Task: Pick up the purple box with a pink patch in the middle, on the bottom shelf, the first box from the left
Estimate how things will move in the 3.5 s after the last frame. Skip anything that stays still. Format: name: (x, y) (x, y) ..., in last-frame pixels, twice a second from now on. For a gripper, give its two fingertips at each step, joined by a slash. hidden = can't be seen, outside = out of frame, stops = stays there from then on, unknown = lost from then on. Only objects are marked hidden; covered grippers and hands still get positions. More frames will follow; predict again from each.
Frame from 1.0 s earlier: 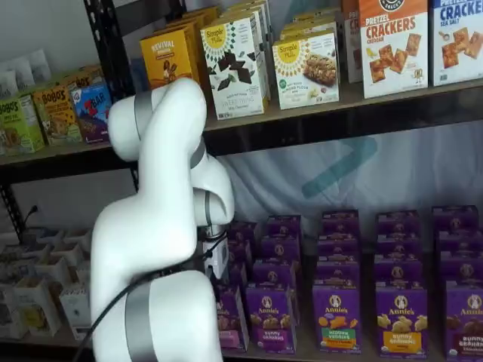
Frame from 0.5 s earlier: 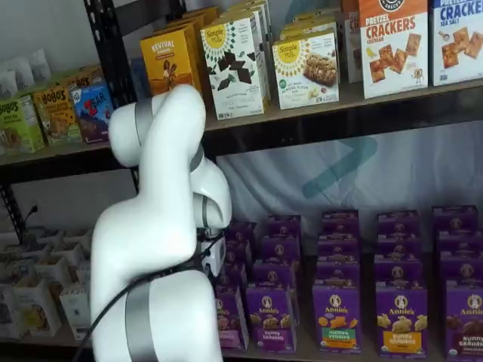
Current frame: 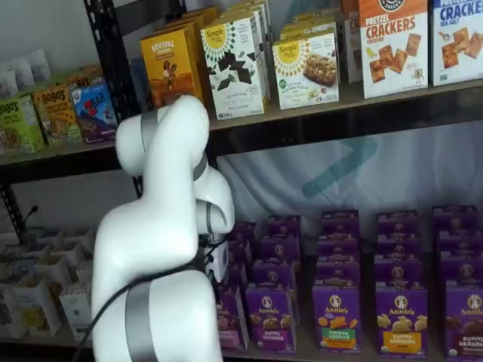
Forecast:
gripper: (216, 300)/(224, 279) (218, 307)/(226, 286) (218, 313)/(226, 291) (218, 314)/(225, 294) (219, 314)/(224, 298) (220, 312)/(224, 300) stops

